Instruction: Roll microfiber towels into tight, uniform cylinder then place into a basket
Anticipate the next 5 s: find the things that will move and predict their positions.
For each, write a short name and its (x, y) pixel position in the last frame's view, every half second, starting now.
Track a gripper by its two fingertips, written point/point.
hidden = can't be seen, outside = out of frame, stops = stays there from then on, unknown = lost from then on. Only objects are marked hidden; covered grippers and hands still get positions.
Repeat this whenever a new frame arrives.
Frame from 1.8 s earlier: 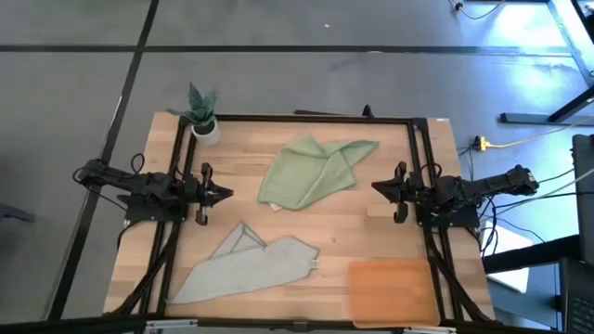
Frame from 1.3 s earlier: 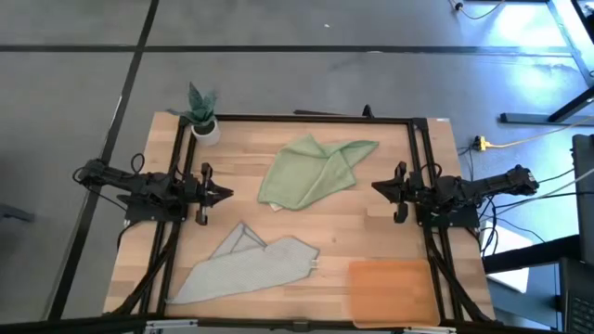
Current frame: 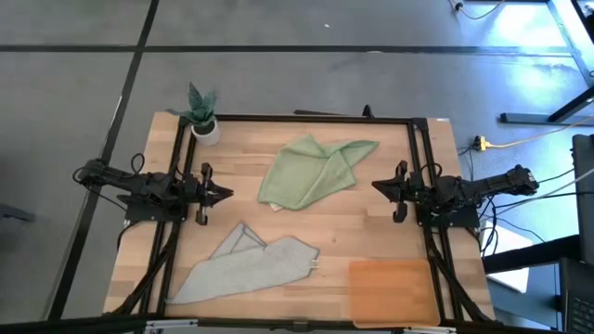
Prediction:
robot's left gripper: (234, 193)/(234, 195) (219, 176)/(219, 178) (228, 161)/(228, 163) (239, 155)/(239, 156) (247, 158)/(247, 160) (259, 183)/(259, 183) (256, 185)/(257, 190) (261, 197)/(262, 201) stops
robot's right gripper: (372, 184)/(372, 183) (373, 183)/(373, 182) (373, 183)/(373, 181) (389, 164)/(390, 163) stops

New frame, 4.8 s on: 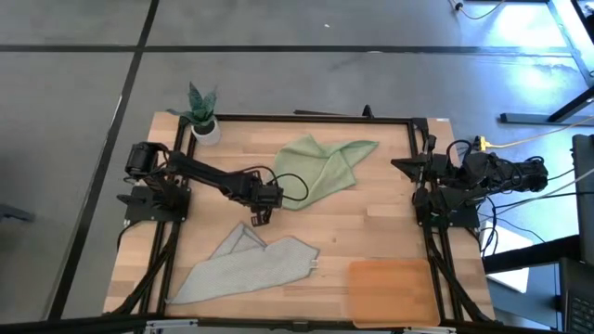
robot's left gripper: (262, 198)/(263, 203) (263, 201)/(263, 205) (261, 201)/(262, 205) (261, 207)/(261, 207) (269, 195)/(269, 195) (266, 185)/(266, 185) stops
robot's right gripper: (390, 162)/(391, 161) (390, 162)/(391, 161) (390, 162)/(391, 161) (391, 162)/(391, 161) (391, 158)/(391, 156) (373, 180)/(375, 171) (359, 192)/(363, 186) (350, 187)/(356, 184) (349, 184)/(356, 182) stops

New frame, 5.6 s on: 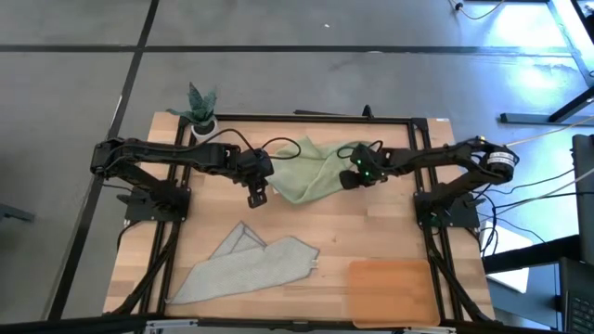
green microfiber towel: (314, 168) (313, 168) (312, 167) (308, 160) (305, 146) (298, 134) (305, 127) (306, 118) (308, 132) (310, 162) (307, 173)
robot's left gripper: (267, 184)/(267, 184) (267, 184)/(267, 184) (267, 179)/(267, 179) (266, 159)/(266, 159) (264, 126)/(264, 126) (253, 98)/(253, 98) (254, 106)/(254, 106) (259, 88)/(259, 88) (259, 133)/(259, 133) (254, 181)/(254, 181) (247, 197)/(247, 197)
robot's right gripper: (348, 186)/(354, 185) (349, 186)/(351, 185) (344, 182)/(344, 182) (340, 152)/(340, 152) (339, 119)/(339, 119) (354, 94)/(354, 94) (358, 100)/(358, 100) (363, 85)/(363, 85) (365, 134)/(365, 134) (366, 173)/(366, 173) (358, 183)/(358, 183)

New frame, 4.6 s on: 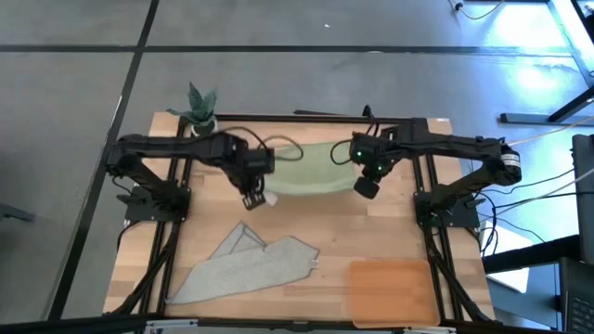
robot's left gripper: (252, 191)/(252, 191) (246, 192)/(246, 192) (249, 177)/(249, 177) (248, 159)/(248, 159) (247, 155)/(249, 156) (249, 154)/(252, 157) (254, 165)/(257, 168) stops
robot's right gripper: (366, 179)/(366, 179) (358, 178)/(358, 178) (350, 159)/(350, 159) (352, 145)/(352, 145) (347, 144)/(350, 140) (335, 160)/(337, 152) (334, 172)/(338, 166) (343, 163)/(351, 161) (342, 164)/(349, 162) (338, 170)/(345, 169) (334, 157)/(341, 156)

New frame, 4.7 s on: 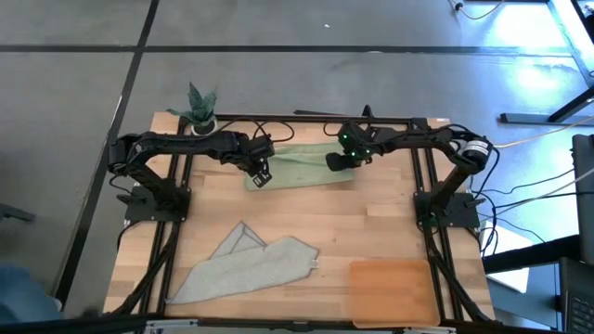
robot's left gripper: (256, 164)/(258, 168) (255, 164)/(258, 167) (255, 164)/(258, 167) (256, 164)/(259, 167) (255, 173)/(258, 176) (251, 183)/(254, 186) (261, 199)/(263, 203) (269, 196)/(270, 199) (256, 195)/(258, 198) (264, 200)/(266, 204) (266, 203)/(267, 206)
robot's right gripper: (333, 168)/(340, 167) (333, 148)/(341, 146) (333, 138)/(340, 137) (324, 149)/(329, 145) (322, 173)/(326, 168) (325, 178)/(330, 172) (329, 170)/(335, 165) (322, 176)/(327, 171) (334, 184)/(339, 178) (331, 172)/(336, 166) (329, 188)/(333, 182)

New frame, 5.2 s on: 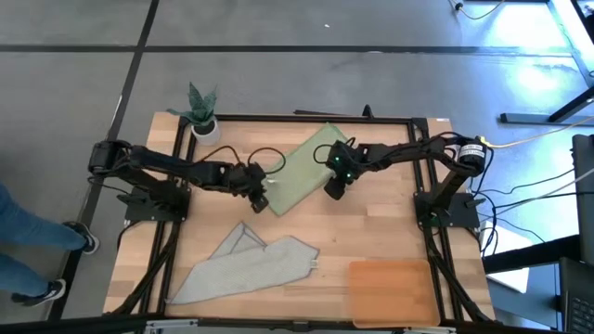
green microfiber towel: (302, 169) (303, 172) (303, 181) stops
robot's left gripper: (264, 188)/(266, 191) (261, 197)/(263, 200) (266, 216)/(268, 219) (272, 208)/(274, 212) (253, 209)/(253, 214) (252, 210)/(252, 215) stops
robot's right gripper: (328, 189)/(332, 183) (328, 181)/(332, 175) (327, 175)/(331, 168) (318, 177)/(321, 169) (313, 207)/(312, 198) (308, 213)/(307, 203) (305, 233)/(301, 223) (296, 234)/(292, 225) (298, 237)/(295, 228) (297, 227)/(296, 226) (296, 227)/(296, 226)

